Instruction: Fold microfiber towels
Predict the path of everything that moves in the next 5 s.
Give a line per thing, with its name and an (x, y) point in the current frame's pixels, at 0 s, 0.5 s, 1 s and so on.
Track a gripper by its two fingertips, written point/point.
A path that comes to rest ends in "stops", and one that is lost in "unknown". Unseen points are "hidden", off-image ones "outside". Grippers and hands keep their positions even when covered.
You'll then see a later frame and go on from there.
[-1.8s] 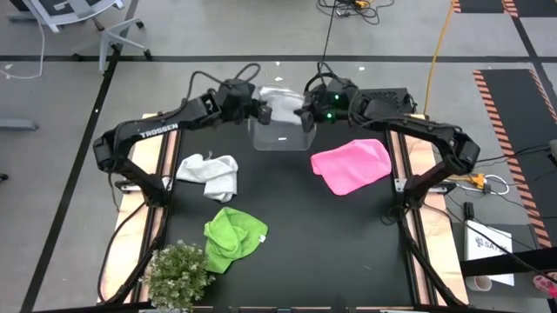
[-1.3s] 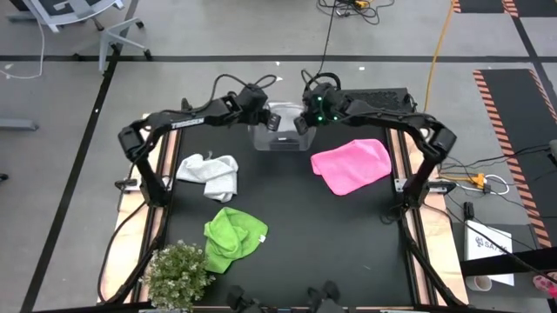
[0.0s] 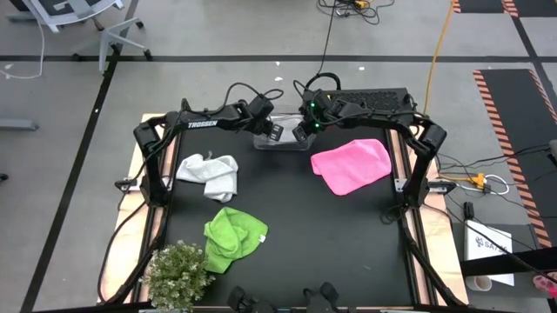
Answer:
folded white towel: (285, 130) (285, 129) (284, 130) (283, 131) (281, 131) (280, 131) (279, 132) (280, 133) (283, 135) (289, 138) (291, 139)
clear plastic container: (284, 129) (285, 130) (285, 130) (285, 130) (285, 130) (285, 130) (285, 130) (285, 130) (288, 132) (293, 135) (295, 136)
robot's left gripper: (270, 127)/(272, 128) (271, 121)/(274, 123) (270, 125)/(273, 127) (264, 122)/(273, 127) (263, 114)/(273, 121) (212, 123)/(218, 126) (207, 124)/(212, 127) stops
robot's right gripper: (295, 132)/(298, 129) (296, 128)/(300, 125) (295, 128)/(299, 126) (295, 129)/(298, 126) (289, 125)/(290, 124) (280, 131)/(280, 131) (283, 129)/(283, 129) (289, 135)/(289, 135) (299, 141)/(299, 141) (293, 133)/(293, 133) (302, 144)/(302, 144)

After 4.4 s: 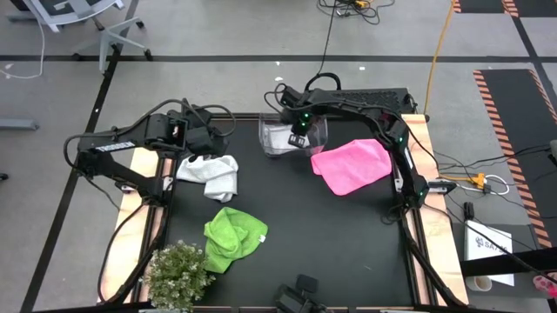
folded white towel: (288, 137) (290, 139) (293, 140) (295, 141) (300, 143) (305, 145) (305, 144) stops
clear plastic container: (292, 135) (295, 135) (297, 137) (300, 138) (304, 139) (309, 141) (310, 140) (309, 138) stops
robot's left gripper: (207, 124)/(212, 126) (207, 124)/(212, 126) (207, 124)/(212, 126) (207, 124)/(212, 126) (207, 124)/(212, 126) (207, 124)/(212, 126) (208, 124)/(212, 126) (208, 125)/(213, 127) (212, 128)/(216, 131) (222, 146)/(225, 152) (235, 155)/(236, 167)
robot's right gripper: (295, 134)/(295, 134) (299, 142)/(299, 142) (307, 143)/(307, 143) (303, 136)/(303, 136) (308, 143)/(308, 143) (316, 142)/(316, 142) (296, 137)/(296, 137) (292, 119)/(292, 119) (287, 120)/(287, 120) (297, 136)/(297, 136) (298, 153)/(298, 153)

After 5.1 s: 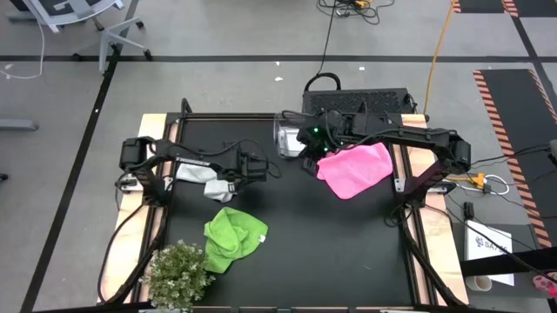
white microfiber towel: (211, 175) (211, 175) (211, 175) (210, 175) (209, 175) (210, 175) (210, 175) (208, 173) (217, 168) (227, 163) (234, 163)
robot's left gripper: (235, 156)/(236, 169) (233, 163)/(233, 175) (232, 162)/(233, 174) (226, 160)/(228, 172) (232, 162)/(233, 165) (238, 159)/(239, 162) (230, 161)/(232, 172) (223, 160)/(226, 170) (233, 160)/(233, 160) (240, 137)/(240, 138) (240, 142)/(240, 142)
robot's right gripper: (300, 157)/(300, 157) (299, 159)/(299, 159) (294, 159)/(294, 159) (294, 159)/(294, 159) (294, 158)/(294, 158) (293, 160)/(293, 160) (293, 160)/(293, 160) (293, 160)/(293, 160) (293, 160)/(293, 160) (282, 161)/(282, 161) (270, 154)/(270, 151)

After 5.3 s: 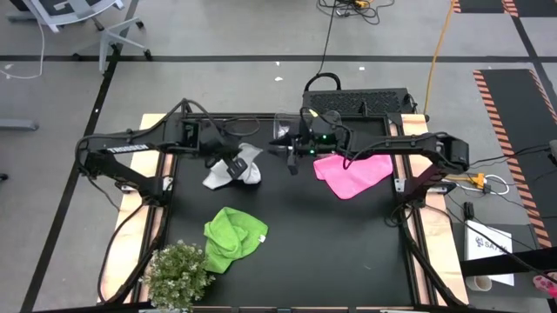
white microfiber towel: (235, 166) (234, 169) (235, 170) (240, 170) (244, 170) (251, 171) (264, 175) (278, 178) (289, 181) (290, 182) (295, 184)
robot's left gripper: (241, 149)/(242, 149) (243, 154)/(243, 154) (243, 156)/(243, 157) (243, 157)/(244, 158) (243, 156)/(244, 157) (261, 159)/(262, 160) (262, 171)/(262, 173) (266, 191)/(266, 193) (266, 189)/(270, 198) (275, 186)/(281, 197) (272, 179)/(278, 189)
robot's right gripper: (269, 150)/(270, 143) (262, 158)/(263, 150) (258, 163)/(257, 154) (254, 163)/(253, 159) (262, 161)/(262, 161) (292, 157)/(292, 157) (297, 163)/(297, 163) (301, 163)/(301, 163) (308, 170)/(308, 170) stops

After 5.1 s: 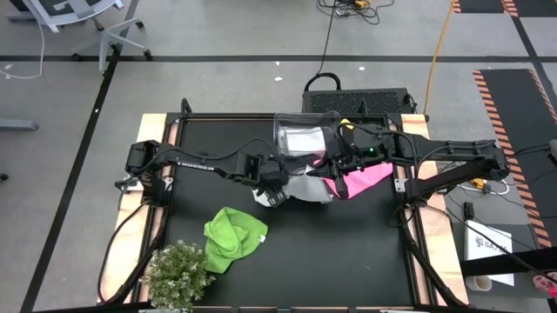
white microfiber towel: (296, 184) (296, 184) (296, 185) (297, 185) (298, 186) (291, 192) (285, 189) (285, 154) (290, 147) (297, 157) (301, 155)
robot's left gripper: (272, 177)/(278, 186) (272, 176)/(279, 185) (274, 183)/(281, 192) (275, 187)/(280, 193) (269, 183)/(269, 183) (247, 172)/(247, 172) (244, 156)/(244, 156) (239, 120)/(239, 120) (238, 124)/(238, 124) (243, 138)/(243, 138) (246, 125)/(246, 125)
robot's right gripper: (309, 173)/(309, 173) (307, 171)/(307, 171) (307, 169)/(307, 169) (307, 169)/(307, 169) (307, 170)/(307, 170) (320, 206)/(320, 206) (312, 167)/(312, 167) (325, 125)/(325, 125) (339, 128)/(339, 128) (343, 137)/(343, 137) (347, 120)/(347, 120)

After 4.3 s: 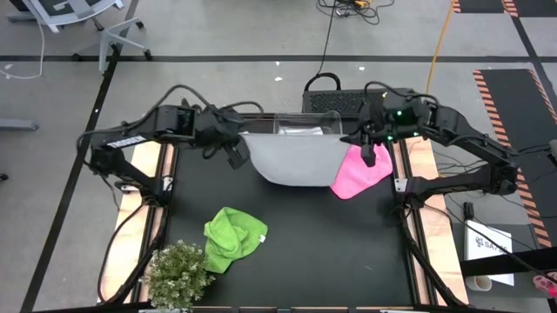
white microfiber towel: (296, 158) (300, 156) (304, 154) (298, 173) (290, 198) (287, 207) (287, 206) (285, 203) stops
robot's left gripper: (244, 136)/(244, 136) (244, 127)/(244, 127) (248, 132)/(248, 132) (238, 167)/(239, 167) (245, 218)/(245, 218) (249, 224)/(249, 224) (241, 203)/(241, 203) (234, 190)/(234, 190) (238, 185)/(238, 185) (238, 176)/(239, 177) (237, 168)/(242, 174)
robot's right gripper: (342, 140)/(342, 140) (344, 126)/(344, 126) (351, 125)/(351, 125) (342, 171)/(342, 171) (332, 228)/(332, 228) (331, 234)/(331, 234) (327, 214)/(327, 214) (322, 195)/(322, 195) (321, 192)/(321, 192) (322, 185)/(322, 185) (321, 184)/(323, 179)

